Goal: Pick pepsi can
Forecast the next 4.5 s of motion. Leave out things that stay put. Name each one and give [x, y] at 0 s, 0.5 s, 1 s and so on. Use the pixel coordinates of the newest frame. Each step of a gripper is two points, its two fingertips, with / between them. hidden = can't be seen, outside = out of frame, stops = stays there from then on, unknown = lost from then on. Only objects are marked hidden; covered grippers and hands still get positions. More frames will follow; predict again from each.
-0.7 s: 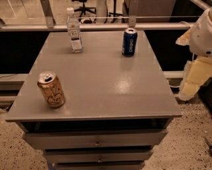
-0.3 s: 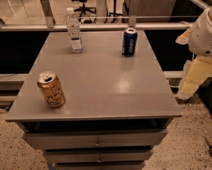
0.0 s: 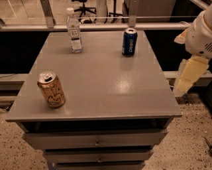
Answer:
blue Pepsi can: [130, 42] [130, 42] [130, 42] [130, 42] [130, 42] [130, 42] [130, 42] [130, 42] [129, 39] [129, 31]
robot gripper with yellow fingers: [178, 95]/[176, 86] [162, 81]/[162, 73] [151, 71]/[152, 64] [142, 63]/[144, 56] [133, 55]/[135, 48] [128, 53]/[131, 43] [124, 51]/[128, 40] [123, 48]/[126, 39] [124, 42]/[126, 36] [125, 34]/[127, 28]

